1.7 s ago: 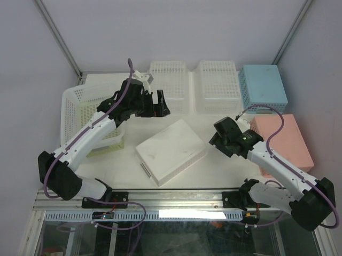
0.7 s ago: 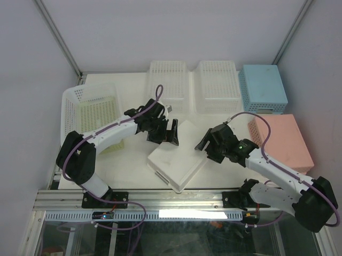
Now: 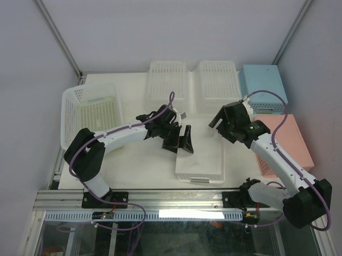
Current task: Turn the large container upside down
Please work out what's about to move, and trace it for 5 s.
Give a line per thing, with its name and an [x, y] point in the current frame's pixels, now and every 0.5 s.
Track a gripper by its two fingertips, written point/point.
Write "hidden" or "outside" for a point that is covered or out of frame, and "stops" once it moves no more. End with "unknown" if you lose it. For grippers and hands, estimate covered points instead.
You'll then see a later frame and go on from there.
white solid-bottom bin: [200, 151] [210, 149] [220, 148] [230, 146] stops
large white perforated basket: [92, 117] [92, 117] [92, 117] [92, 117] [92, 117] [92, 117] [94, 114] [123, 97] [161, 111] [172, 132] [168, 137]
robot's left gripper: [178, 152]/[193, 152] [192, 146]/[205, 145] [200, 147]/[213, 147] [211, 141]/[223, 142] [169, 108]/[187, 112] [104, 109]/[124, 105] [118, 113]/[119, 113] [127, 79]/[130, 79] [163, 105]/[164, 104] [166, 116]/[166, 115] [152, 128]/[157, 118]
robot's right gripper: [210, 125]/[222, 134] [224, 125]/[238, 135] [238, 119]/[253, 131] [241, 123]/[257, 135] [247, 121]/[261, 133] [236, 120]/[249, 130] [235, 121]/[248, 131] [234, 120]/[248, 130] [239, 119]/[253, 130] [238, 119]/[252, 129] [235, 118]/[249, 128]

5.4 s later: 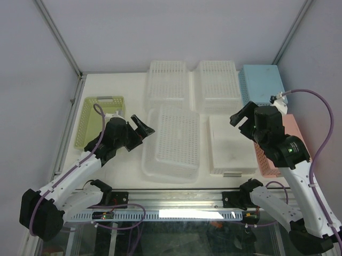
green perforated basket: [100, 124] [100, 124] [100, 124] [109, 112] [122, 98] [128, 103] [130, 109] [126, 113] [124, 117] [119, 121] [118, 122]
robot's left gripper: [141, 141]/[153, 130] [125, 122]/[143, 114] [110, 125]/[124, 122] [120, 109]/[121, 109] [117, 88]/[118, 87] [118, 91]/[118, 90] [112, 102]/[112, 102] [109, 115]/[103, 105] [101, 122]/[102, 107] [81, 102]/[93, 88] [118, 85]/[137, 81]
robot's right gripper: [232, 117]/[246, 127] [232, 118]/[245, 128] [232, 120]/[246, 130] [230, 120]/[244, 129] [227, 116]/[241, 125] [225, 115]/[239, 124] [224, 115]/[238, 124] [223, 115]/[237, 124] [223, 116]/[236, 125] [222, 117]/[236, 126] [227, 116]/[245, 126]

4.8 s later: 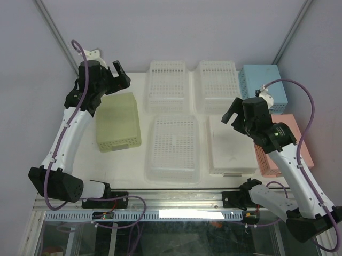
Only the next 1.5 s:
robot's left gripper: [110, 85]/[128, 78] [123, 84]/[143, 81] [133, 85]/[151, 86] [142, 103]/[158, 106]
robot's right gripper: [225, 116]/[241, 125] [232, 116]/[250, 126] [246, 112]/[265, 122] [258, 114]/[276, 124]

